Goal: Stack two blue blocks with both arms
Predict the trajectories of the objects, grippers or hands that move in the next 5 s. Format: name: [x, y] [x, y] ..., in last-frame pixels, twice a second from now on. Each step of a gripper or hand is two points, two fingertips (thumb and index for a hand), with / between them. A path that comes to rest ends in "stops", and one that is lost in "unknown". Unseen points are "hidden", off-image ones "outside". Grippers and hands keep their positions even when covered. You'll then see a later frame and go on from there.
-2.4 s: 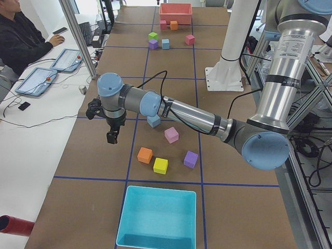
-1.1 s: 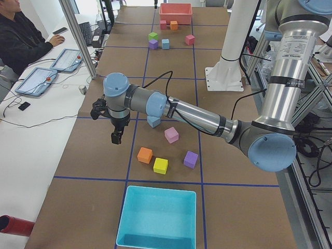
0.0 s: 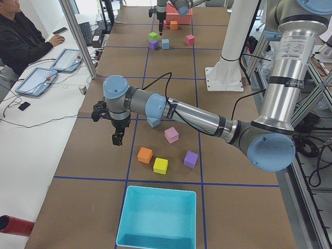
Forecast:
robot's right gripper: [161, 36]/[162, 31] [163, 39]/[163, 33] [164, 40]/[163, 34] [165, 42]/[164, 36] [165, 43]/[164, 37] [165, 44]/[163, 38] [164, 46]/[163, 40] [165, 47]/[164, 41] stops

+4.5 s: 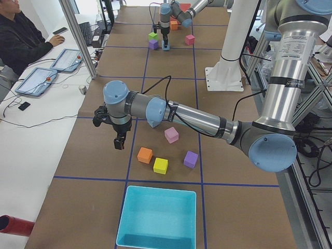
light blue block: [166, 46] [165, 45] [163, 47] [163, 52] [162, 58] [162, 66] [163, 70] [165, 74] stops
hand on the right: outside outside outside outside outside [22, 13]/[23, 17] [20, 11]/[19, 14] [17, 6]/[13, 10] [18, 6]/[13, 9] [18, 7]/[14, 9] [37, 13]/[36, 14]
robot's right gripper: [166, 48]/[165, 44] [165, 47]/[165, 43] [163, 49]/[162, 45] [163, 53]/[163, 49] [161, 61]/[161, 57] [160, 70]/[160, 65] [163, 73]/[163, 69] [164, 77]/[165, 72] stops

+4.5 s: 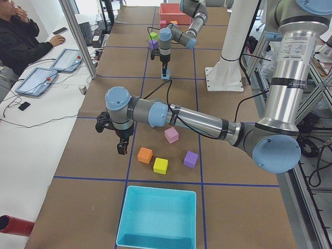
hand on the right: [18, 7]/[15, 9] [37, 13]/[36, 14] [56, 20]/[57, 18] [67, 24]/[69, 21] [67, 25]/[70, 22] stops
robot's left gripper: [125, 152]/[131, 136] [125, 152]/[130, 136] [124, 146]/[128, 130] [129, 127]/[130, 113] [139, 116]/[137, 104] [149, 117]/[145, 106] [152, 122]/[148, 111] [152, 122]/[147, 111] [152, 122]/[147, 112] [154, 123]/[149, 113] [156, 123]/[151, 113]
robot's right gripper: [164, 77]/[165, 72] [164, 77]/[165, 70] [162, 66]/[163, 59] [157, 44]/[158, 39] [155, 35]/[156, 30] stops

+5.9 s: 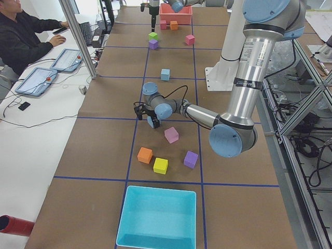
light blue block: [154, 121] [154, 120] [154, 113] [155, 105] [156, 97] [157, 84] [157, 70] [158, 66] [161, 66] [165, 67] [166, 67]
robot's left gripper: [156, 128]/[151, 118] [155, 125]/[151, 118] [155, 124]/[152, 118] [155, 122]/[152, 116] [158, 106]/[155, 100] [157, 83]/[156, 77] [156, 73]/[157, 68] [156, 70]/[156, 65] [161, 71]/[161, 66] [164, 71]/[165, 67] [165, 71]/[166, 66]

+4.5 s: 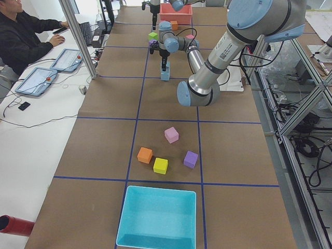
robot's left gripper: [164, 71]/[165, 67] [165, 71]/[166, 66] [165, 71]/[166, 67] [165, 71]/[166, 67] [164, 71]/[166, 66] [164, 71]/[165, 67] [164, 72]/[165, 67] [164, 72]/[166, 66] [164, 70]/[165, 63] [161, 68]/[163, 59] [153, 74]/[156, 64]

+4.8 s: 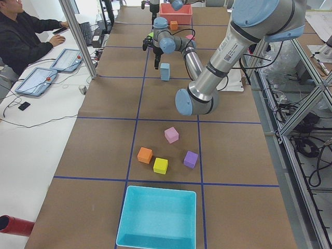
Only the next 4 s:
robot's left gripper: [157, 69]/[159, 60] [146, 80]/[150, 70] [132, 95]/[139, 86] [125, 116]/[133, 105] [126, 142]/[136, 128] [130, 155]/[140, 140] [133, 163]/[141, 145] [136, 167]/[143, 150] [138, 168]/[145, 150]
robot's right gripper: [154, 30]/[155, 25] [153, 21]/[153, 16] [153, 11]/[154, 6] [155, 5]/outside [156, 2]/outside [156, 1]/outside [158, 2]/outside stops

